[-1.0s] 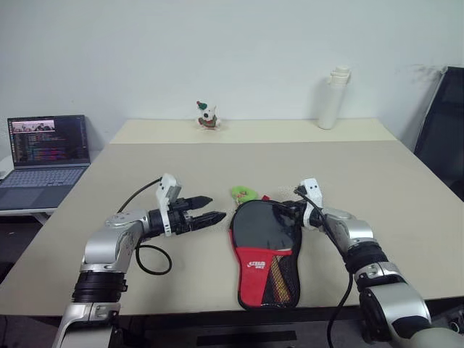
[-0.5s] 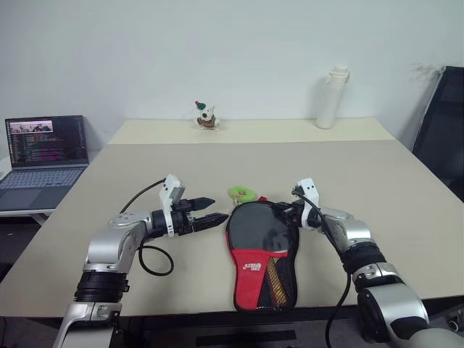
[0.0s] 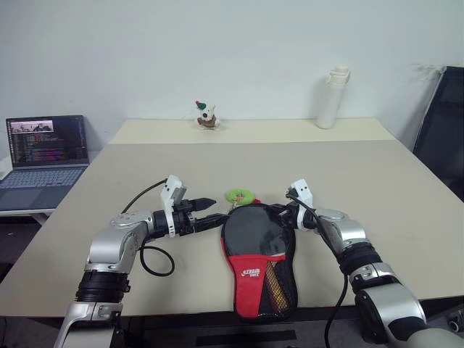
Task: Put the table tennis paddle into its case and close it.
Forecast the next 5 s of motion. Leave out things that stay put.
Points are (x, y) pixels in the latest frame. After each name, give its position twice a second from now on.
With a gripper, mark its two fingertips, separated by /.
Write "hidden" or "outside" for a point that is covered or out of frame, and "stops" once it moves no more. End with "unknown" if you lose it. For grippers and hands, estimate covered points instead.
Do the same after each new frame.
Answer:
green plush ring zipper pull: (240, 196) (245, 196) (245, 196) (245, 196) (248, 196) (253, 197) (252, 197) (254, 197) (269, 199) (289, 201) (294, 207)
left gripper: (230, 217)/(217, 202) (228, 206)/(212, 194) (234, 196)/(217, 187) (241, 195)/(224, 187) (249, 202)/(234, 194) (253, 202)/(245, 197) (252, 201)/(247, 198) (254, 201)/(250, 198) (269, 202)/(264, 199) (289, 203)/(284, 200) (303, 203)/(290, 196)
right gripper: (265, 210)/(270, 205) (275, 213)/(286, 206) (259, 233)/(275, 219) (250, 247)/(268, 228) (249, 252)/(268, 233) (248, 254)/(268, 235) (249, 245)/(268, 230) (248, 248)/(267, 233) (248, 253)/(266, 236) stops

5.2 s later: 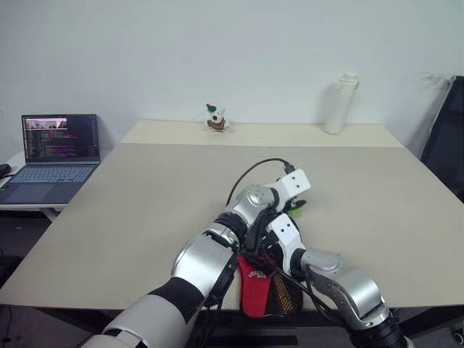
green plush ring zipper pull: (292, 210) (292, 209) (291, 209) (291, 208) (292, 210) (297, 208) (303, 205) (326, 242) (331, 336) hidden (305, 341)
left gripper: (307, 202)/(289, 194) (289, 202)/(271, 192) (281, 216)/(262, 203) (273, 229)/(254, 214) (273, 231)/(255, 217) (277, 233)/(265, 218) (282, 234)/(276, 220) stops
right gripper: (245, 254)/(264, 236) (259, 238)/(277, 223) (272, 219)/(291, 207) (282, 201)/(302, 191) (272, 217)/(288, 203) (283, 213)/(293, 203) (297, 207)/(301, 204) (321, 246)/(326, 241) (330, 342)/(335, 336) (321, 347)/(326, 347) (310, 284)/(314, 265)

